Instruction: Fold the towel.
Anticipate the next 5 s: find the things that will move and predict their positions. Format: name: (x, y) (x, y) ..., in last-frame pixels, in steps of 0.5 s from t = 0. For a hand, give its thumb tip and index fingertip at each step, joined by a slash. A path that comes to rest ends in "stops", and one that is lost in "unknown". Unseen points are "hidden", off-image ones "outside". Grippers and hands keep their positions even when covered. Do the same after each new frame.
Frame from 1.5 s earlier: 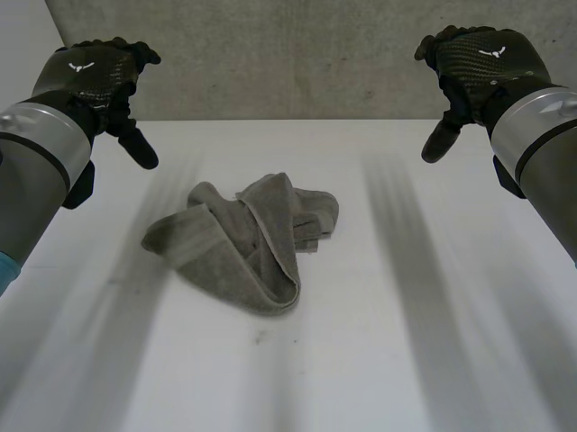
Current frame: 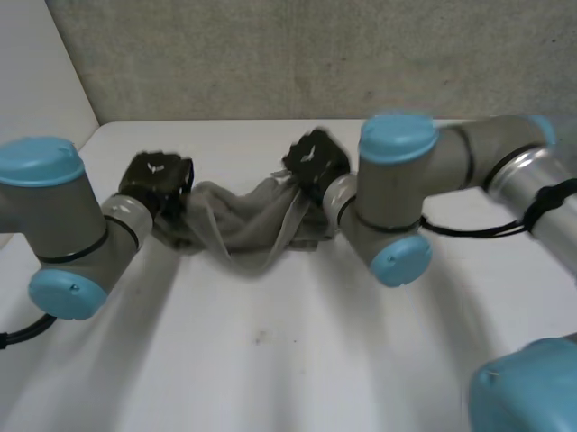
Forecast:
gray towel: (247, 224) (266, 253) (285, 281) (289, 293) (282, 295) (272, 91) (299, 190) (302, 238) stops
left robot hand: (183, 205)/(189, 186) (177, 221)/(187, 181) (170, 237)/(186, 176) (174, 249)/(192, 194) (185, 259)/(205, 229) (122, 77)/(129, 56) (157, 194)/(165, 179) (157, 269)/(179, 215) (170, 283)/(204, 227) (161, 287)/(197, 226) (144, 290)/(180, 221)
right robot hand: (299, 187)/(288, 169) (343, 222)/(319, 187) (387, 258)/(351, 205) (388, 281)/(356, 237) (361, 297)/(344, 279) (398, 118)/(384, 97) (392, 218)/(377, 198) (422, 270)/(393, 218) (430, 286)/(399, 229) (429, 284)/(401, 239) (427, 279)/(403, 247)

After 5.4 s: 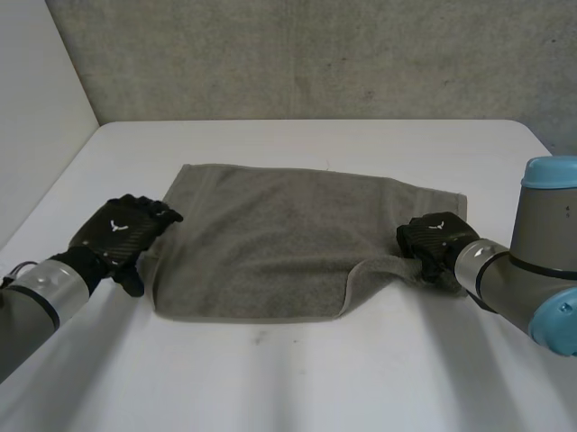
gray towel: (298, 241) (298, 241) (300, 239) (302, 236) (306, 239) (306, 240) (306, 241) (306, 242) (306, 242) (326, 231) (333, 232)
left robot hand: (138, 293)/(181, 219) (164, 283)/(177, 265) (151, 268)/(167, 247) (124, 223)/(135, 208) (108, 199)/(116, 187) (111, 205)/(119, 193) (113, 208)/(120, 196) (114, 211)/(121, 199) (114, 211)/(121, 199) (105, 257)/(118, 243) (140, 226)/(152, 208)
right robot hand: (426, 276)/(405, 253) (426, 279)/(404, 256) (428, 275)/(408, 254) (419, 264)/(398, 237) (414, 269)/(394, 241) (422, 297)/(399, 268) (419, 304)/(400, 274) (428, 301)/(406, 275) (427, 304)/(405, 283) (531, 274)/(513, 247) (516, 245)/(503, 223)

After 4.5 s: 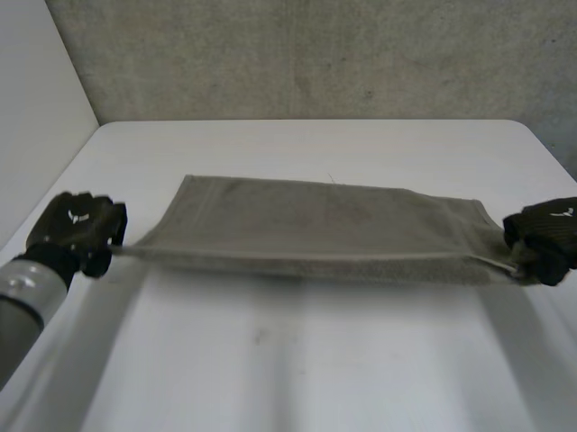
gray towel: (326, 231) (333, 232) (339, 232) (340, 231) (339, 234) (343, 238) (353, 240) (362, 241) (317, 241) (296, 244) (294, 245)
left robot hand: (105, 257)/(118, 243) (140, 226)/(152, 208) (175, 195)/(186, 174) (190, 181)/(201, 158) (169, 176)/(183, 123) (150, 183)/(166, 101) (152, 207)/(165, 123) (155, 231)/(165, 145) (153, 229)/(162, 142) (153, 229)/(162, 141) (156, 231)/(166, 143)
right robot hand: (531, 274)/(513, 247) (516, 245)/(503, 223) (501, 217)/(493, 199) (488, 203)/(482, 186) (500, 198)/(492, 152) (508, 195)/(496, 129) (489, 190)/(473, 144) (470, 186)/(451, 159) (293, 242)/(275, 220) (244, 247)/(220, 212) (357, 251)/(334, 206)

